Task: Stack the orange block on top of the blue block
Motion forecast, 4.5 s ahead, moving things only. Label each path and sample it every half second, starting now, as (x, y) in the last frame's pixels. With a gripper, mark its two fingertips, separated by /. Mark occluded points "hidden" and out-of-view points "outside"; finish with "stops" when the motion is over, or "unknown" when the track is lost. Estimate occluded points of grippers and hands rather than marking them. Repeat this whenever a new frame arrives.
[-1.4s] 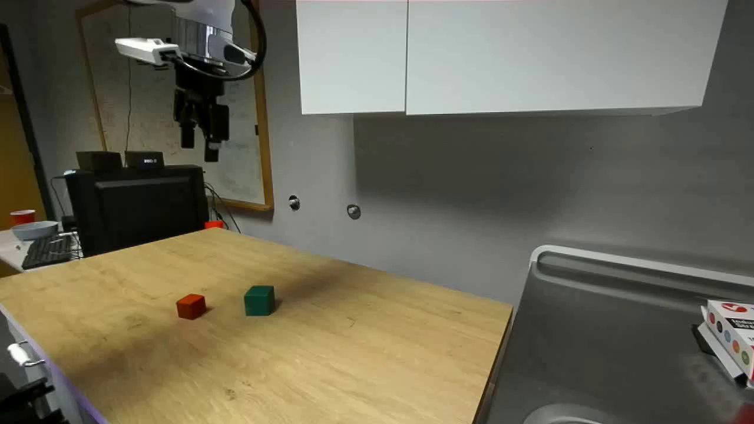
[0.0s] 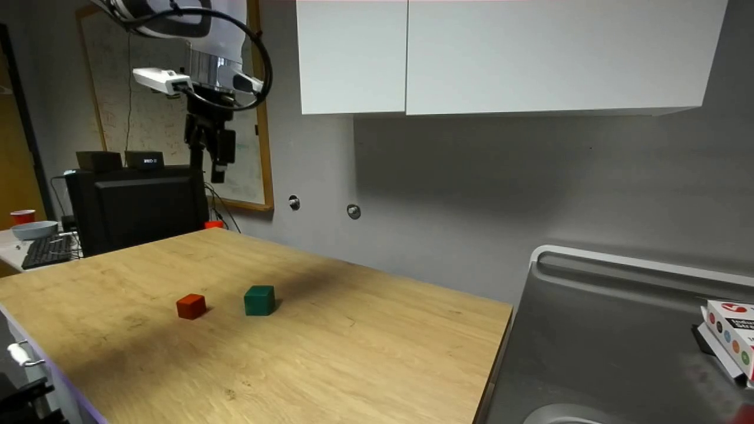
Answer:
orange block: (191, 306) (191, 306) (191, 306) (191, 306) (190, 309) (192, 306) (200, 300) (245, 269) (265, 264) (261, 272)
gripper: (216, 184)/(196, 170) (207, 231)/(197, 217) (199, 265)/(196, 247) (200, 295)/(202, 277) (184, 323)/(191, 305) (180, 324)/(184, 315) (195, 312)/(197, 304) (245, 280)/(247, 272) (264, 275)/(267, 266) (261, 286)/(265, 277)

